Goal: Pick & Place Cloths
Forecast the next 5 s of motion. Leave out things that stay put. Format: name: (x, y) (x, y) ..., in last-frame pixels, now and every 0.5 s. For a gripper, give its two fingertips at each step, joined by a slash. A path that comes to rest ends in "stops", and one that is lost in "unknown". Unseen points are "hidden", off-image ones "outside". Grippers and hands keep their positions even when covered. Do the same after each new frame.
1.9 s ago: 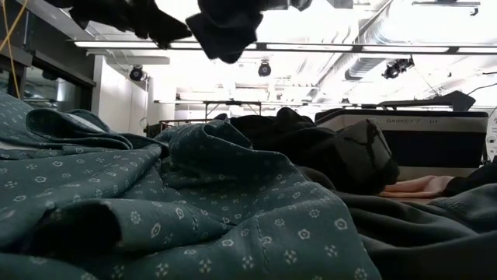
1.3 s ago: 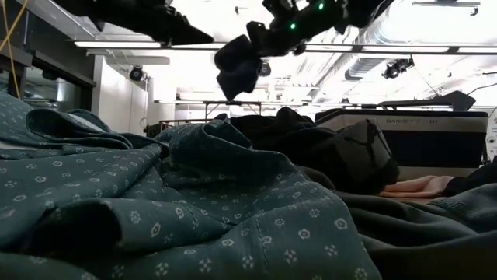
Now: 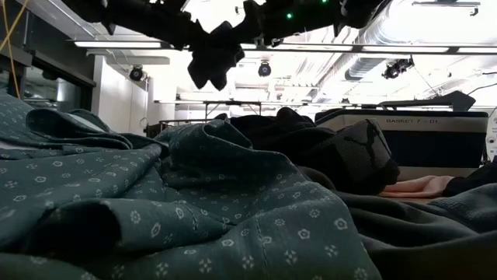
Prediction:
dark navy sock: (215, 57) (192, 73) hidden hidden hidden hidden hidden hidden hidden hidden hidden
robot's left gripper: (225, 48)/(226, 48) (203, 67)/(204, 68) (164, 91)/(166, 92) (140, 124)/(142, 125) (141, 155)/(143, 155) (142, 159)/(145, 160) (141, 142)/(157, 146) (144, 122)/(159, 123) (155, 111)/(168, 108) stops
robot's right gripper: (224, 35)/(224, 35) (233, 27)/(242, 35) (248, 44)/(262, 53) (250, 48)/(263, 57) (255, 60)/(268, 67) (265, 45)/(276, 54) (272, 45)/(284, 56) (287, 62)/(297, 73) (375, 95)/(369, 108) (415, 147)/(399, 157) (424, 183)/(412, 185)

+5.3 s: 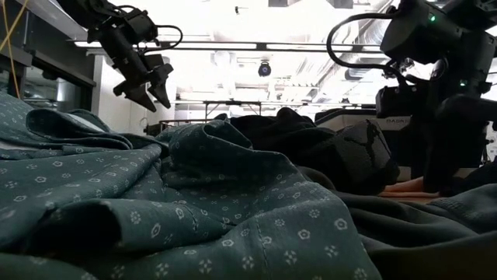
pink sock: (414, 188) (391, 153) (368, 118) (293, 79) (257, 58) (250, 51) (247, 47) (244, 44) (243, 44) (221, 71) (179, 100)
robot's left gripper: (156, 111)/(169, 108) (157, 111)/(170, 107) (176, 101)/(185, 92) (203, 74)/(208, 64) (221, 46)/(221, 39) (229, 28)/(227, 24) (237, 14)/(236, 13) (243, 14)/(242, 15) (242, 17)/(242, 17) (226, 47)/(226, 47) (177, 78)/(177, 78)
robot's right gripper: (427, 192)/(417, 192) (418, 179)/(417, 179) (367, 115)/(367, 115) (295, 45)/(295, 45) (266, 11)/(266, 11) (262, 4)/(262, 4) outside outside (252, 2)/(253, 3) (269, 4)/(278, 15) (270, 10)/(280, 22)

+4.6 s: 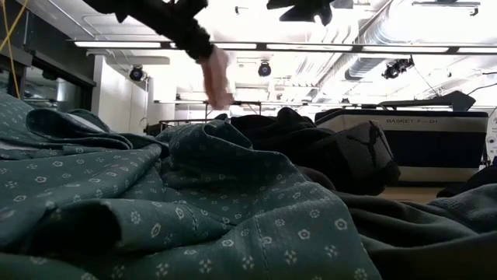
pink sock: (217, 76) (170, 106) (138, 119) (134, 125) (137, 134) hidden hidden hidden hidden hidden hidden
robot's left gripper: (216, 54)/(216, 54) (171, 83)/(171, 83) (129, 100)/(129, 100) (124, 113)/(124, 113) (124, 133)/(124, 133) (120, 163)/(120, 163) (122, 148)/(127, 150) (134, 126)/(144, 128) (129, 136)/(139, 139) (129, 139)/(139, 141) (128, 144)/(138, 147)
robot's right gripper: (270, 7)/(279, 19) (270, 10)/(280, 22) (271, 12)/(281, 24) (271, 14)/(281, 26) stops

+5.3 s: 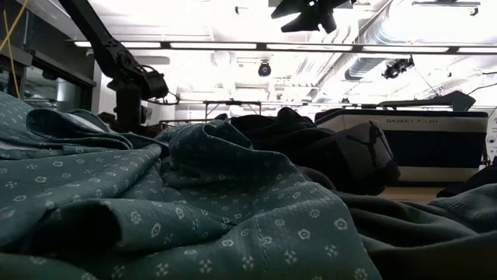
robot's left gripper: (127, 152)/(133, 154) (129, 144)/(130, 144) (124, 148)/(124, 148) (126, 147)/(126, 147) (127, 138)/(132, 138) (135, 129)/(140, 130) (144, 142)/(144, 142) (138, 159)/(138, 159) (134, 162)/(134, 162) (139, 144)/(143, 144) (140, 115)/(148, 116)
robot's right gripper: (272, 18)/(282, 30) (272, 18)/(282, 30) (273, 20)/(283, 32) (273, 21)/(283, 33) (274, 21)/(283, 33) (274, 21)/(283, 33) (274, 21)/(283, 33) (274, 21)/(284, 33) (275, 24)/(285, 36) (275, 24)/(285, 36) (288, 36)/(297, 47)

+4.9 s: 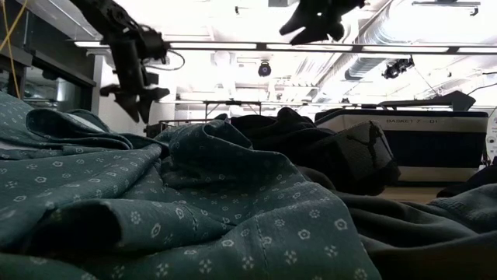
black garment with white tag: (480, 182) (480, 182) (480, 182) (476, 177) (467, 164) (457, 151) (392, 107) (309, 60) (266, 48) (247, 56) (244, 81)
robot's left gripper: (138, 122)/(146, 122) (162, 95)/(169, 94) (168, 92)/(174, 91) stops
robot's right gripper: (282, 33)/(291, 43) (343, 49)/(343, 66) (473, 77)/(482, 90) outside outside outside (396, 59)/(396, 59) (305, 6)/(305, 7) outside (245, 23)/(245, 23) (236, 72)/(236, 72)

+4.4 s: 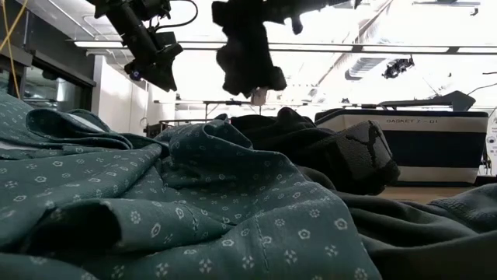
black garment with white tag: (248, 51) (245, 76) (241, 101) (238, 120) hidden hidden hidden hidden hidden hidden hidden
teal patterned shirt: (165, 198) (165, 198) (165, 198) (165, 198) (165, 198) (165, 198) (165, 198) (165, 198) (166, 198) (161, 195) (136, 178)
black garment with gray logo band: (317, 151) (317, 151) (317, 151) (317, 151) (317, 151) (317, 151) (317, 151) (317, 151) (317, 151) (313, 151) (298, 153)
dark gray garment: (404, 227) (404, 227) (404, 227) (404, 227) (404, 227) (404, 227) (404, 227) (404, 227) (404, 227) (398, 227) (364, 224)
robot's left gripper: (169, 92)/(175, 91) (168, 92)/(174, 91) (167, 93)/(173, 92) (168, 94)/(173, 93) (167, 97)/(171, 94) (140, 99)/(138, 93) (116, 104)/(105, 90) (89, 141)/(61, 128) (62, 184)/(31, 179) (51, 179)/(49, 178) (106, 103)/(105, 103)
robot's right gripper: (251, 15)/(251, 15) (236, 62)/(236, 62) (241, 110)/(242, 110) (241, 111)/(247, 113) (261, 93)/(272, 99) (282, 79)/(287, 86) (289, 74)/(292, 83) (289, 67)/(292, 78) (290, 66)/(293, 78) (290, 66)/(293, 78) (305, 72)/(307, 79)

